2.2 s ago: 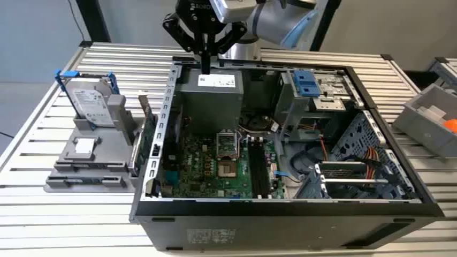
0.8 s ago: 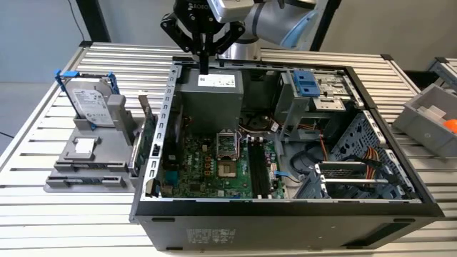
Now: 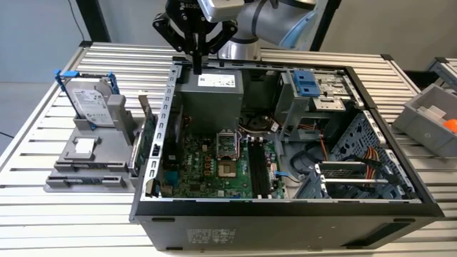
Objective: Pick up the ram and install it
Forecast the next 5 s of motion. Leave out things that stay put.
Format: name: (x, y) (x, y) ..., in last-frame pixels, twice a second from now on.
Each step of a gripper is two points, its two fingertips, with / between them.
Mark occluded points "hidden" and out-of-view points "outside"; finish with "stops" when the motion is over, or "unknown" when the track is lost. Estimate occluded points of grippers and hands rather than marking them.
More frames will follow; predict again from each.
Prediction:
gripper: (200, 72)/(200, 72) (196, 71)/(196, 71) (192, 71)/(192, 71) (189, 71)/(189, 71) (186, 71)/(186, 71) (183, 71)/(183, 71) (180, 71)/(180, 71) (178, 71)/(178, 71) (175, 71)/(175, 71) (172, 71)/(172, 71) (170, 71)/(170, 71)

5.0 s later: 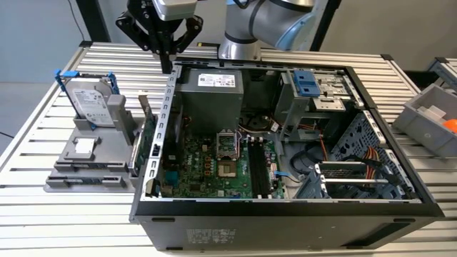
gripper: (170, 71)/(170, 71) (167, 70)/(167, 70) (165, 70)/(165, 70) (162, 70)/(162, 70) (160, 70)/(160, 70) (157, 70)/(157, 70) (155, 70)/(155, 70) (153, 70)/(153, 70) (151, 70)/(151, 70) (148, 70)/(148, 70) (146, 70)/(146, 70)

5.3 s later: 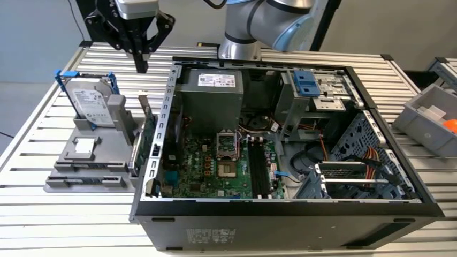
gripper: (145, 70)/(145, 70) (143, 70)/(143, 70) (141, 70)/(141, 70) (139, 70)/(139, 70) (137, 69)/(137, 69) (135, 69)/(135, 69) (133, 69)/(133, 69) (128, 69)/(128, 69) (124, 69)/(124, 69) (119, 69)/(119, 69) (115, 69)/(115, 69)

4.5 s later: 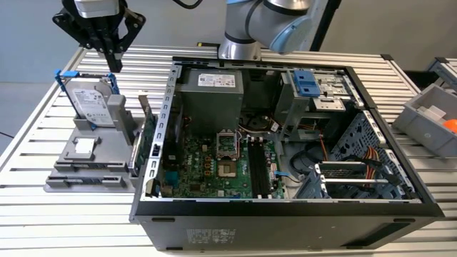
gripper: (119, 69)/(119, 69) (115, 69)/(115, 69) (111, 69)/(111, 69) (107, 69)/(107, 69) (103, 68)/(103, 68) (98, 68)/(98, 68) (92, 68)/(92, 68) (87, 68)/(87, 68) (82, 68)/(82, 68) (79, 66)/(79, 66) (77, 65)/(77, 65)

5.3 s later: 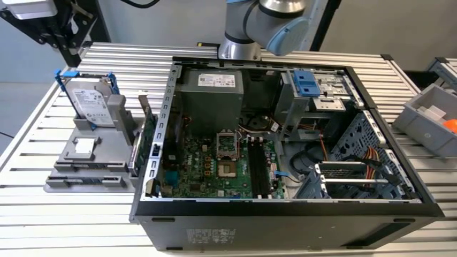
gripper: (76, 63)/(76, 63) (75, 62)/(75, 62) (75, 61)/(75, 61) (74, 62)/(74, 62) (74, 62)/(74, 62) (73, 64)/(73, 64) (71, 67)/(71, 67) (70, 69)/(70, 69) stops

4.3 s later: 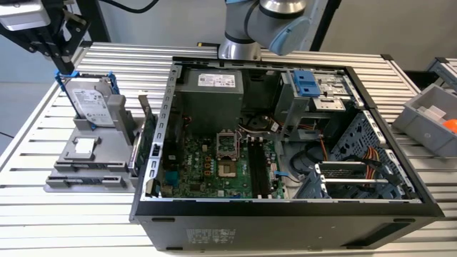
gripper: (69, 70)/(69, 70) (68, 72)/(68, 72) (67, 72)/(67, 72) (67, 72)/(67, 72) (65, 74)/(65, 74) (62, 78)/(62, 78) (60, 81)/(60, 81) (59, 84)/(59, 84) (57, 86)/(57, 86) (56, 89)/(56, 89) (54, 91)/(54, 91)

